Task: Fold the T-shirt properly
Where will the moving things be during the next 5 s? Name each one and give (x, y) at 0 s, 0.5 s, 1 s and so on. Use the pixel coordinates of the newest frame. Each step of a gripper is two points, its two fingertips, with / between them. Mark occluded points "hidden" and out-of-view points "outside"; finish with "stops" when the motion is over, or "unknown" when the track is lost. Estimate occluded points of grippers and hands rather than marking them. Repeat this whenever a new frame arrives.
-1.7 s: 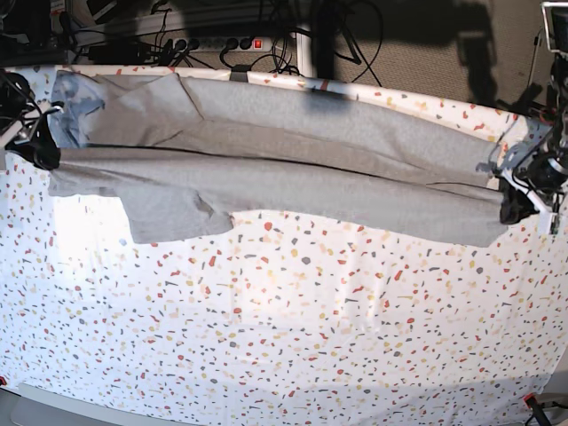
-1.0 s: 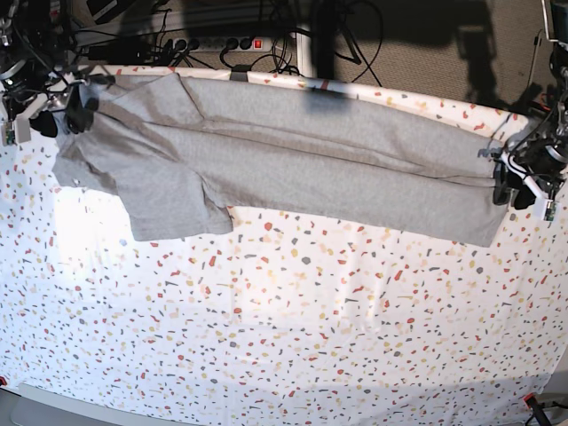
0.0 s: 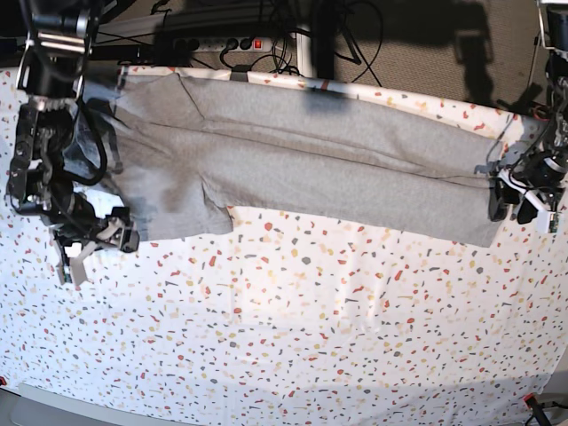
grey T-shirt: (266, 157) (266, 157) (266, 157) (266, 157) (266, 157) (266, 157) (266, 160) (267, 169) (269, 166) (270, 160) (269, 158)
robot's right gripper: (142, 256)/(115, 259) (169, 246)/(147, 250) (153, 248)/(152, 249) (144, 271)/(134, 273) (151, 249)/(129, 250) (158, 229)/(144, 231) (150, 242)/(148, 243) (138, 292)/(136, 293) (177, 269)/(176, 269) (254, 183)/(253, 184) (272, 157)/(271, 159)

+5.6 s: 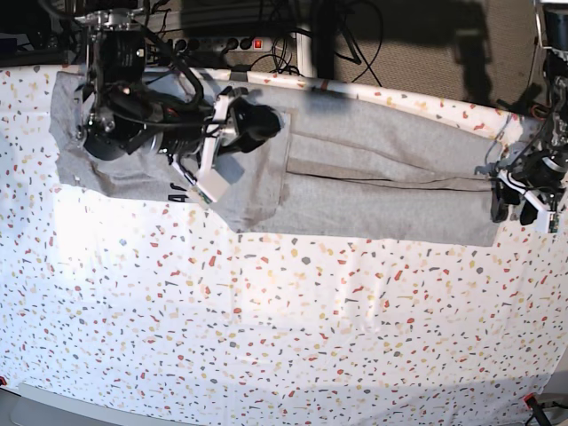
grey T-shirt: (268, 157) (268, 157) (268, 157) (274, 158) (315, 164) (329, 165) (300, 161) (290, 161) (284, 162) stops
robot's left gripper: (519, 220)/(495, 217) (510, 202)/(491, 200) (486, 190)/(468, 187) (464, 191)/(461, 191) (523, 206)/(520, 206) (513, 225)/(509, 225) (371, 194)/(367, 193) (336, 201)/(312, 191) (340, 224)/(316, 208) (399, 235)/(373, 222) (400, 234)/(375, 221)
robot's right gripper: (276, 139)/(263, 154) (216, 175)/(201, 186) (210, 181)/(195, 191) (206, 181)/(191, 191) (191, 180)/(175, 191) (183, 186)/(167, 195) (183, 185)/(167, 195) (184, 186)/(168, 195) (181, 181)/(165, 191) (153, 156)/(130, 164) (176, 158)/(156, 164)

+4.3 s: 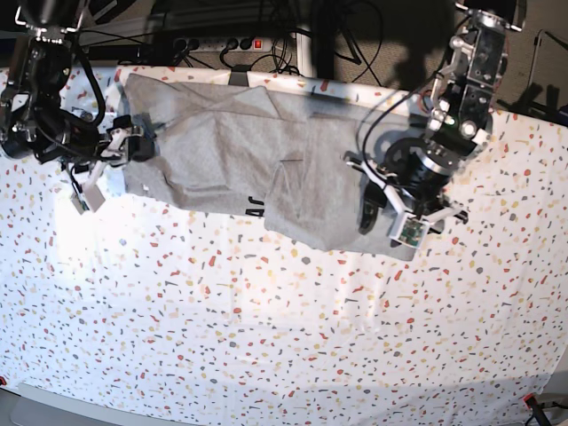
grey T-shirt: (280, 162) (280, 163) (280, 163) (276, 167) (289, 175) (321, 180) (328, 179) (332, 178) (335, 178) stops
robot's left gripper: (389, 239)/(363, 227) (401, 235)/(375, 222) (401, 235)/(376, 222) (416, 227)/(391, 214) (428, 191)/(405, 180) (420, 188)/(397, 177) (421, 188)/(399, 177) (479, 199)/(456, 188) (450, 229)/(428, 220) (396, 151)/(378, 145) (368, 126)/(352, 121)
robot's right gripper: (154, 162)/(132, 172) (159, 159)/(138, 166) (176, 157)/(166, 161) (129, 182)/(127, 183) (215, 221)/(212, 223) (359, 235)/(356, 238) (413, 202)/(396, 217) (431, 223)/(416, 242) (325, 263)/(323, 264) (314, 240)/(313, 241) (304, 227)/(303, 228)

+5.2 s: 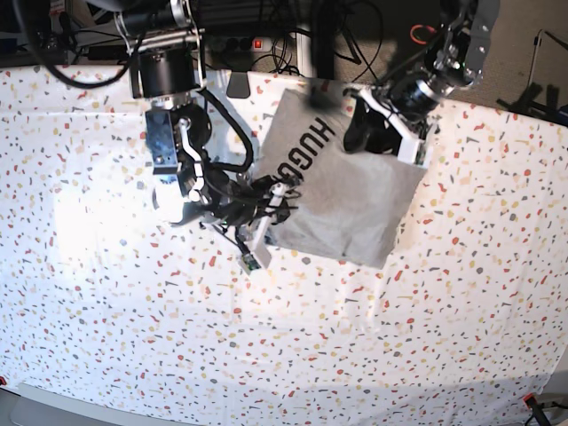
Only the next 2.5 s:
grey T-shirt: (335, 180) (329, 203) stops
robot's left gripper: (372, 149)/(357, 144) (393, 209)/(377, 204) (423, 223)/(406, 218) (461, 147)/(443, 142) (482, 33)/(465, 28) outside
robot's right gripper: (304, 216)/(303, 217) (309, 175)/(308, 176) (303, 193)/(302, 194) (215, 150)/(213, 150) (162, 14)/(161, 14) outside

